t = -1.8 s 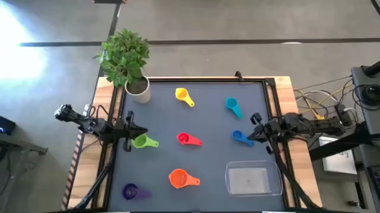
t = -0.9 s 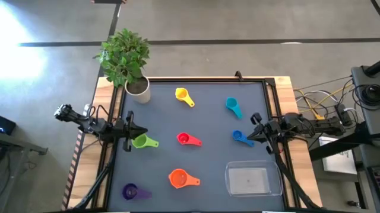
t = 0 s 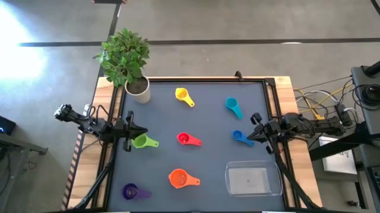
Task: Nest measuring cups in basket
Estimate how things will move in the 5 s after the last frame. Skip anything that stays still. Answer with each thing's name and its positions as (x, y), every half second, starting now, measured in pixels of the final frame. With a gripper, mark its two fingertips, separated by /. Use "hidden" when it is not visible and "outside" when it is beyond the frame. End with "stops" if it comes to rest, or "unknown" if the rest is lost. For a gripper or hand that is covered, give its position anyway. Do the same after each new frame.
robot's left gripper: (148, 130)/(148, 130) (148, 130)/(148, 130) (148, 130)/(148, 130) (148, 130)/(148, 130) (148, 130)/(148, 130) (148, 130)/(148, 130) (147, 129)/(147, 129) (147, 123)/(147, 123) (149, 120)/(149, 120) (152, 135)/(154, 137) (140, 138)/(148, 142)

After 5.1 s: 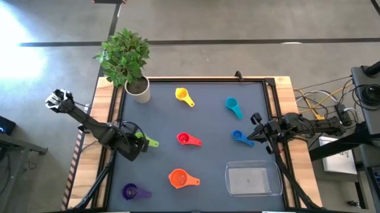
green measuring cup: (144, 141) (144, 141) (144, 141) (145, 148) (150, 154) (157, 159) (172, 172) (188, 183) (182, 185) (180, 184) (179, 183)
robot's left gripper: (138, 139)/(146, 142) (131, 143)/(140, 144) (131, 145)/(139, 144) (135, 145)/(139, 145) (145, 151)/(145, 151) (153, 154)/(153, 154) (166, 166)/(166, 166) (182, 176)/(182, 176) (174, 179)/(174, 179) (171, 178)/(171, 178) (171, 177)/(171, 177)

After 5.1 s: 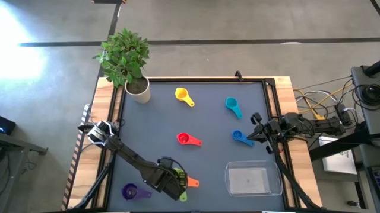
green measuring cup: (179, 183) (179, 182) hidden hidden hidden hidden (181, 178) (182, 177) hidden hidden (183, 176)
robot's left gripper: (171, 177)/(172, 177) (167, 175)/(174, 176) (183, 178)/(185, 187) (179, 179)/(177, 191) (187, 183)/(182, 196) (190, 182)/(182, 193) (193, 172)/(188, 185) (192, 166)/(192, 180) (186, 166)/(190, 179) (187, 167)/(191, 180) (187, 170)/(192, 183)

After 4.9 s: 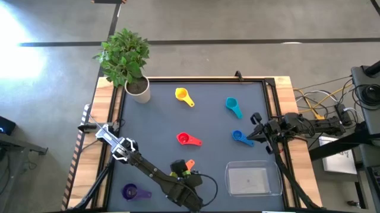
green measuring cup: (183, 176) (183, 176) (183, 176) (183, 176) (183, 176) (183, 176) (183, 176) hidden hidden (176, 172) (174, 175)
orange measuring cup: (180, 173) (180, 173) (180, 173) (180, 173) (180, 173) (180, 173) (180, 173) (180, 172) (179, 172) (175, 171) (171, 173)
robot's left gripper: (187, 170)/(191, 183) (189, 172)/(194, 184) (185, 166)/(191, 177) (186, 163)/(193, 177) (183, 158)/(190, 173) (188, 160)/(194, 176) (190, 163)/(194, 179) (190, 165)/(193, 181) (185, 162)/(190, 177) (178, 161)/(185, 173) (179, 163)/(184, 174)

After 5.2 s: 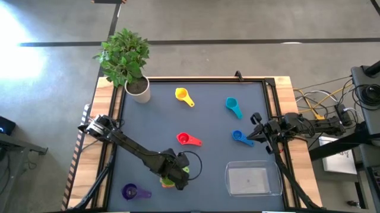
robot's left gripper: (179, 164)/(184, 175) (176, 169)/(181, 178) (177, 166)/(182, 176) (173, 169)/(177, 178) (168, 164)/(169, 168) (167, 159)/(168, 162) (168, 161)/(168, 165) (167, 159)/(168, 163) (163, 155)/(163, 158) (148, 162)/(149, 164) (137, 177)/(138, 180)
robot's right gripper: (247, 138)/(247, 138) (247, 138)/(247, 138) (247, 138)/(247, 138) (247, 138)/(247, 138) (247, 138)/(247, 138) (247, 138)/(247, 138) (247, 138)/(247, 138) (247, 138)/(247, 138) (245, 132)/(245, 132) (244, 125)/(244, 125) (244, 125)/(244, 125)

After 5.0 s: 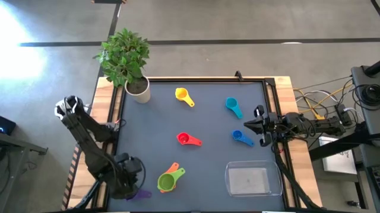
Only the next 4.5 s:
purple measuring cup: (136, 192) (136, 192) (136, 191) (142, 185) (155, 173) (166, 172) (170, 177) stops
robot's left gripper: (137, 177)/(138, 180) (127, 182)/(130, 190) (129, 183)/(130, 188) (133, 182)/(133, 183) (149, 171)/(149, 171) (158, 171)/(158, 171) (161, 178)/(161, 178) (159, 177)/(160, 177) (156, 178)/(160, 180) (155, 178)/(160, 181)

